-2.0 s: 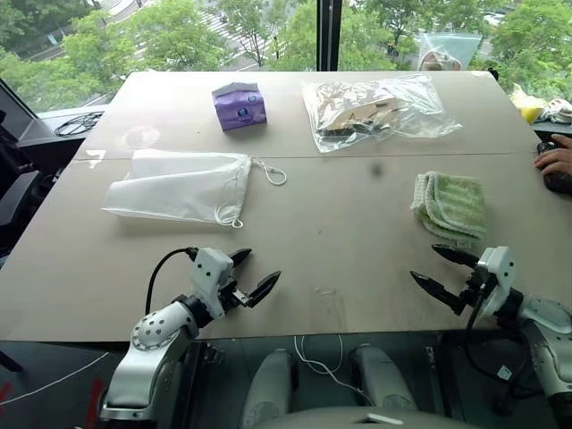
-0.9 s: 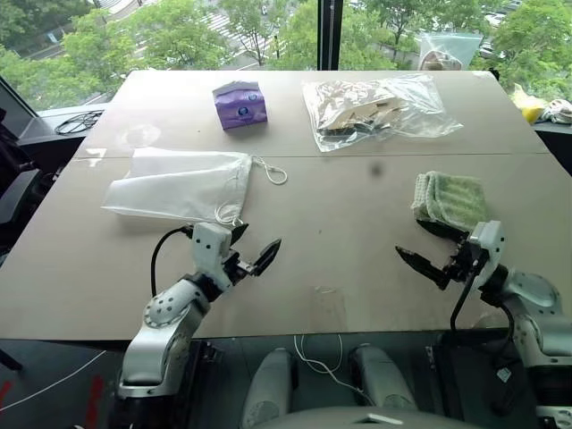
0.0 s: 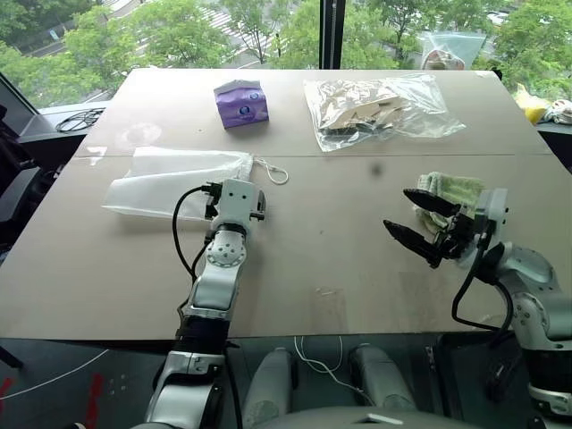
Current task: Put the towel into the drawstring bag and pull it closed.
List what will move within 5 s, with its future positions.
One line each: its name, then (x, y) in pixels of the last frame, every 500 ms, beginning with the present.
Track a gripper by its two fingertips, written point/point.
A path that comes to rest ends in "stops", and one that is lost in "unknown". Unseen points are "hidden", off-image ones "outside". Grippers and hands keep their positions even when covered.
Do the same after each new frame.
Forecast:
white drawstring bag: (182, 187) (181, 184) (169, 181) (159, 180) (147, 182) (131, 188) (132, 189) (127, 189) (123, 186) (157, 166) (201, 143)
left gripper: (224, 190)/(261, 191) (227, 193)/(243, 194) (227, 185)/(233, 186) (224, 176)/(229, 177) (193, 187)/(200, 186) (127, 231)/(140, 227) (146, 202)/(175, 205) (146, 223)/(174, 227) (134, 217)/(152, 220) (161, 178)/(169, 179) (193, 131)/(198, 132)
right gripper: (403, 190)/(382, 220) (405, 189)/(384, 219) (425, 184)/(398, 211) (449, 178)/(414, 201) (461, 179)/(425, 202) (441, 187)/(407, 208) (424, 193)/(392, 214) (391, 205)/(368, 236) (384, 212)/(362, 244) (420, 196)/(391, 224) (464, 176)/(427, 198)

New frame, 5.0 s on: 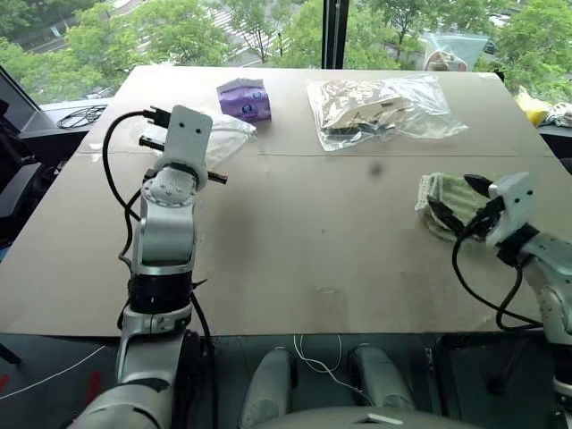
white drawstring bag: (201, 143) (220, 147) (214, 152) (213, 156) (224, 152) (238, 147) (278, 154) (303, 159) (310, 143) (327, 135) (328, 141)
green folded towel: (450, 207) (450, 207) (411, 199) (393, 197) (367, 191) (337, 185) (326, 190) (315, 198) (316, 191) (335, 166) (340, 157)
left gripper: (193, 131)/(198, 132) (223, 128)/(227, 130) (224, 131)/(229, 132) (225, 133)/(230, 135) (240, 138)/(244, 140) (259, 143)/(261, 147) (285, 151)/(287, 154) (303, 158)/(304, 161) (309, 163)/(310, 166) (319, 162)/(320, 164) (330, 133)/(332, 136)
right gripper: (464, 176)/(427, 198) (462, 197)/(461, 202) (411, 181)/(410, 186) (383, 201)/(382, 206) (358, 196)/(358, 200) (328, 189)/(329, 192) (320, 197)/(321, 200) (309, 205)/(310, 208) (306, 186)/(307, 190) (333, 153)/(330, 158) (330, 143)/(319, 155)

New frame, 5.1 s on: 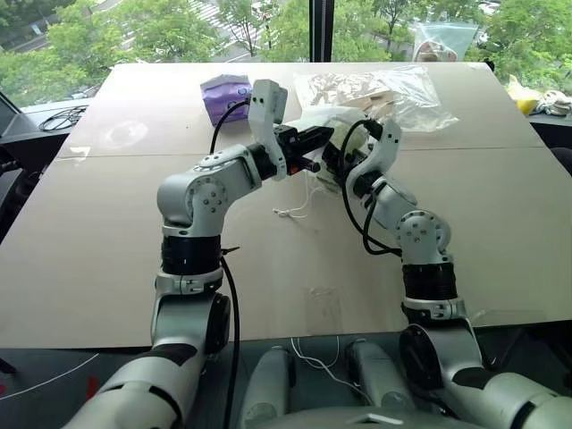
white drawstring bag: (328, 142) (323, 145) (320, 149) (326, 149) (336, 150) (341, 150) (341, 151) (341, 152) (335, 153) (323, 152) (323, 153)
green folded towel: (341, 156) (330, 157) (328, 162) (334, 165) (344, 169) (350, 172) (350, 172) (350, 172) (342, 173) (325, 169) (321, 172)
left gripper: (333, 128)/(334, 131) (320, 125)/(322, 127) (320, 127)/(322, 129) (320, 135)/(328, 140) (318, 151)/(336, 160) (310, 172)/(332, 183) (313, 204)/(335, 219) (321, 216)/(342, 229) (302, 207)/(307, 209) (251, 182)/(256, 184) (206, 144)/(211, 146)
right gripper: (329, 141)/(316, 155) (345, 157)/(322, 169) (364, 174)/(346, 188) (377, 167)/(365, 178) (404, 153)/(398, 160) (419, 145)/(416, 149) (414, 147)/(412, 151) (411, 149)/(408, 153) (410, 150)/(408, 153) (421, 146)/(419, 150) (472, 123)/(469, 126)

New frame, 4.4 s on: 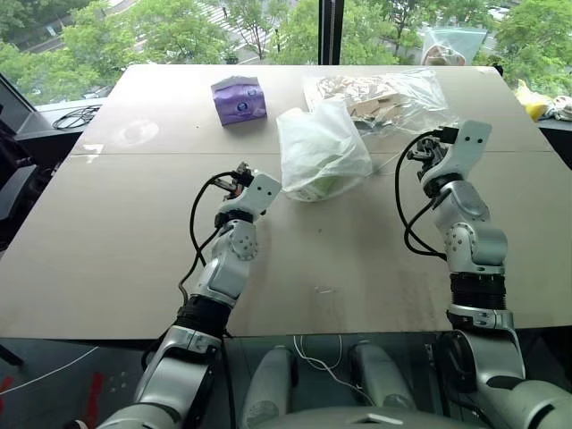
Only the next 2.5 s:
white drawstring bag: (323, 152) (323, 153) (323, 154) (331, 154) (344, 150) (338, 190)
green folded towel: (325, 169) (322, 172) (319, 175) (328, 169) (342, 158) (340, 191)
left gripper: (260, 189)/(265, 192) (215, 152)/(220, 154) (171, 114)/(175, 115) (152, 113)/(156, 114) (139, 122)/(144, 122) (242, 188)/(248, 191)
right gripper: (411, 151)/(408, 155) (462, 128)/(459, 131) (513, 105)/(510, 107) (541, 113)/(538, 116) (557, 134)/(554, 138) (430, 177)/(426, 181)

